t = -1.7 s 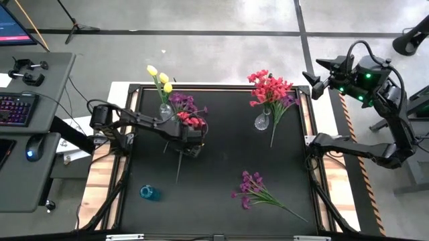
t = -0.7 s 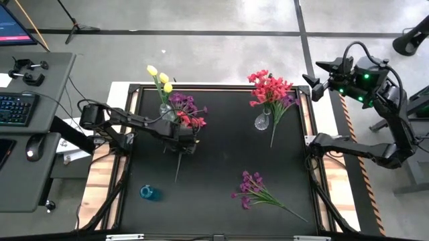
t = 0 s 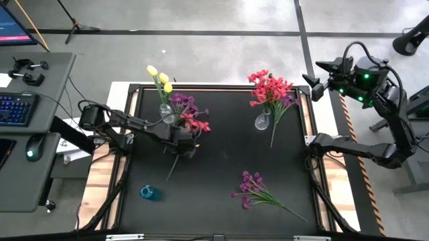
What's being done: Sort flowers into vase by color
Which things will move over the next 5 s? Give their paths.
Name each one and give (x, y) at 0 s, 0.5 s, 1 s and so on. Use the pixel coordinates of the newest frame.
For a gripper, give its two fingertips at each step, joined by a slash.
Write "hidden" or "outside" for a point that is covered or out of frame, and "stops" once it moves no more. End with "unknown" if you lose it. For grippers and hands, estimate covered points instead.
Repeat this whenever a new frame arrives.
red flower bunch: (189, 136) (205, 111) (225, 93) (257, 107) (282, 127) (282, 112) (280, 104) (279, 102) (278, 101) (275, 102) (274, 104)
left gripper: (184, 147)/(181, 146) (201, 127)/(199, 125) (224, 111)/(223, 108) (256, 113)/(254, 110) (274, 119)/(273, 116) (275, 109)/(273, 106) (273, 106)/(271, 103) (273, 108)/(271, 105) (272, 109)/(270, 106) (272, 112)/(264, 100) (270, 112)/(260, 98)

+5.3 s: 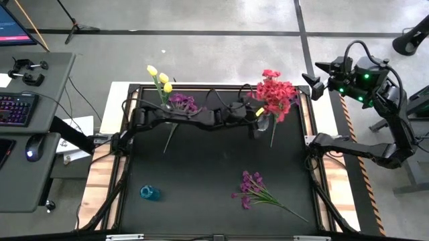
purple flower bunch: (182, 114) (182, 114) (182, 114) (182, 114) (182, 114) (182, 114) (183, 114) (185, 113) (189, 111) (192, 109) (173, 130)
left gripper: (269, 112)/(259, 98) (257, 122)/(247, 108) (225, 129)/(219, 115) (192, 141)/(183, 130) (181, 138)/(169, 132) (178, 135)/(169, 132) (175, 134)/(171, 131) (176, 136)/(174, 133) (178, 138)/(176, 136) (179, 141)/(178, 138) (164, 161)/(164, 158)
right gripper: (302, 74)/(315, 64) (303, 72)/(316, 60) (308, 77)/(321, 68) (308, 77)/(321, 69) (308, 77)/(321, 69) (308, 77)/(321, 69) (308, 77)/(321, 69) (302, 83)/(311, 75) (295, 91)/(298, 81) (288, 98)/(286, 88) (262, 115)/(259, 107)

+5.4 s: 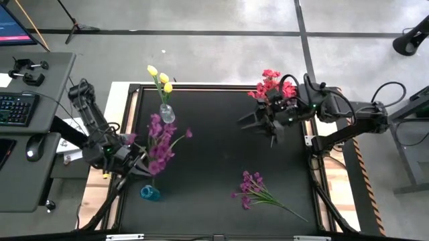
purple flower bunch: (159, 146) (149, 154) (143, 163) (151, 173) (156, 178) (159, 178) (161, 176) (164, 174) stops
left gripper: (151, 177)/(153, 173) (142, 180)/(144, 177) (137, 182)/(140, 179) (143, 187)/(146, 184) (145, 189)/(149, 184) (142, 190)/(148, 178) (136, 191)/(145, 171) (131, 193)/(143, 163) (132, 195)/(144, 167) (136, 197)/(147, 175) (139, 199)/(150, 181)
right gripper: (241, 129)/(237, 122) (239, 120)/(237, 114) (237, 115)/(237, 110) (237, 114)/(237, 108) (237, 113)/(237, 107) (236, 113)/(237, 107) (236, 112)/(237, 107) (236, 112)/(237, 106) (233, 114)/(235, 108) (229, 116)/(232, 110) (227, 117)/(230, 111)

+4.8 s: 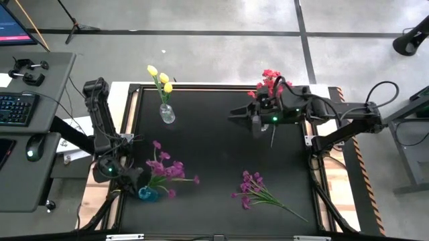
purple flower bunch: (166, 173) (168, 170) (179, 164) (192, 156) (200, 151) (198, 156) (197, 157) (196, 157) (196, 158) (193, 161) (181, 166)
blue glass vase: (148, 194) (151, 193) (160, 187) (169, 180) (173, 176) stops
left gripper: (137, 198)/(149, 179) (145, 201)/(153, 185) (157, 196)/(162, 183) (166, 188)/(169, 178) (170, 184)/(172, 176) stops
right gripper: (227, 118)/(230, 112) (228, 117)/(230, 110) (228, 115)/(232, 107) (237, 118)/(239, 109) (248, 133)/(248, 124) (247, 167)/(248, 156) (238, 187)/(238, 176) (221, 182)/(221, 172) (210, 174)/(210, 165) (199, 168)/(198, 160) (182, 164)/(180, 157)

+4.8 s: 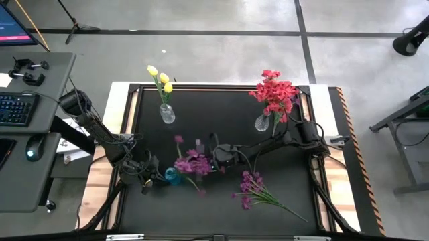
purple flower bunch: (189, 166) (169, 167) (170, 166) (170, 165) (171, 164) (170, 166) (172, 166) (176, 168) (176, 169) (176, 171) (174, 174)
left gripper: (170, 185)/(172, 176) (170, 185)/(172, 176) (169, 186)/(172, 175) (169, 187)/(172, 174) (167, 186)/(170, 172) (160, 179)/(165, 169) (162, 173)/(164, 168) stops
right gripper: (190, 166)/(188, 159) (170, 160)/(168, 154) (172, 158)/(169, 152) (174, 155)/(171, 150) (176, 154)/(173, 150) (183, 159)/(178, 154) (188, 160)/(182, 155) (194, 159)/(188, 154) (203, 158)/(199, 152) (230, 166)/(226, 157) (260, 191)/(260, 178)

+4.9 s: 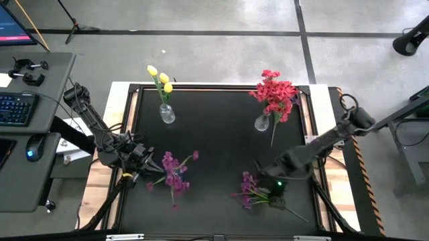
purple flower bunch: (260, 194) (260, 194) (261, 191) (260, 191) (242, 169) (218, 124) (193, 107) (160, 123) (157, 130) (155, 139) (154, 152)
left gripper: (164, 173)/(165, 169) (164, 169)/(165, 166) (164, 167)/(165, 164) (164, 166)/(165, 163) (163, 160)/(164, 158) (158, 143)/(158, 140) (150, 122)/(149, 119) stops
right gripper: (259, 189)/(257, 175) (265, 202)/(270, 189) (267, 200)/(271, 194) (267, 199)/(269, 195) (251, 181)/(252, 177) (219, 138)/(219, 135) (190, 123)/(190, 119) (164, 136)/(163, 133) (162, 143)/(162, 139) (162, 150)/(161, 146) (161, 160)/(160, 157)

